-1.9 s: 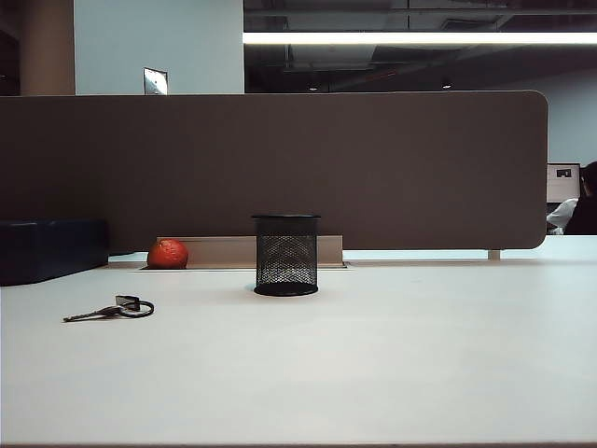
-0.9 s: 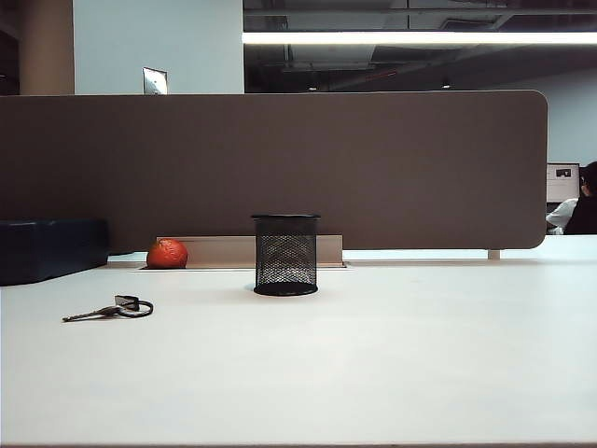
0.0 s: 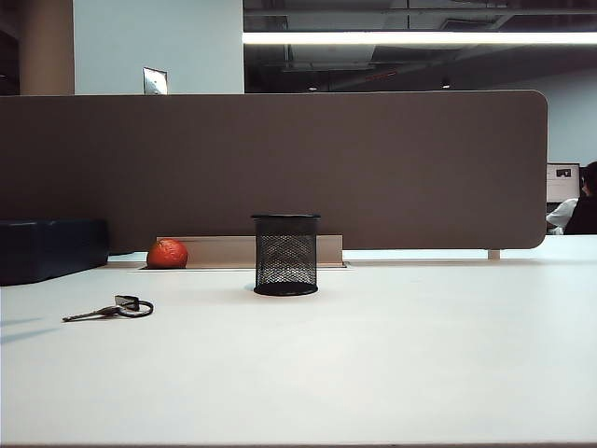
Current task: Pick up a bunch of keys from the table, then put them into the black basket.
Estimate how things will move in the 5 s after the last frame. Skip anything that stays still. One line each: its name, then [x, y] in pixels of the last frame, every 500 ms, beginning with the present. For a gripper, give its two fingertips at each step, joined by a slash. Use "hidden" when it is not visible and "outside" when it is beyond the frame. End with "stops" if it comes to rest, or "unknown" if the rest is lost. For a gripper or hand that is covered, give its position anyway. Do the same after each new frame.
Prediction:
bunch of keys: [116, 309] [116, 309] [116, 309] [116, 309] [114, 308] [110, 308] [111, 308] [115, 308] [120, 309] [131, 292] [154, 240]
robot's left gripper: outside [130, 131]/[155, 89] [139, 211]/[172, 166] [118, 287]/[176, 228] [133, 279]/[183, 226] [132, 305]/[184, 251] [142, 315]/[191, 262] [143, 315]/[164, 298] [148, 313]/[151, 311] [162, 292]/[165, 289] [181, 209]/[183, 205]
robot's right gripper: outside outside [568, 7]/[592, 48] [544, 17]/[579, 82] [544, 21]/[578, 83] stops

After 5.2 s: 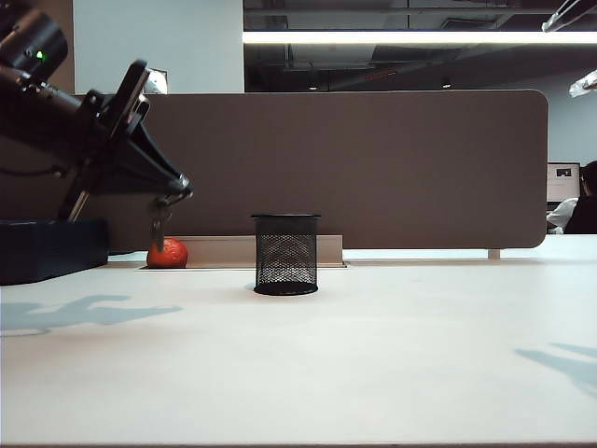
bunch of keys: [164, 216] [195, 158] [223, 111] [238, 137] [256, 140] [271, 167] [277, 195] [276, 207] [274, 229] [287, 278] [293, 278]
robot's left gripper: [189, 191]/[191, 188] [231, 122]/[233, 119] [242, 89]/[244, 87] [254, 113]/[256, 111] [270, 121]/[271, 119] [288, 145]/[290, 144] [295, 176]/[297, 174] [291, 185]/[293, 184] [289, 202]/[291, 200] [286, 205]/[295, 199] [290, 195]/[292, 193]
robot's right gripper: [545, 23]/[577, 82] [544, 20]/[575, 80] outside/[563, 56] outside/[549, 35] outside/[548, 34] outside/[549, 36] stops

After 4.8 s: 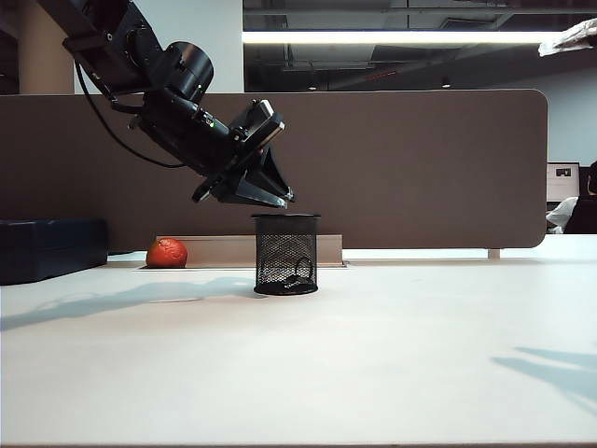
robot's left gripper: [286, 205]/[295, 199] [279, 162]/[281, 161] [192, 103]/[194, 103] [106, 30]/[109, 30] outside outside outside outside outside outside outside
robot's right gripper: outside/[550, 38] outside/[548, 28] outside [586, 4]/[587, 4] outside outside outside outside outside outside outside

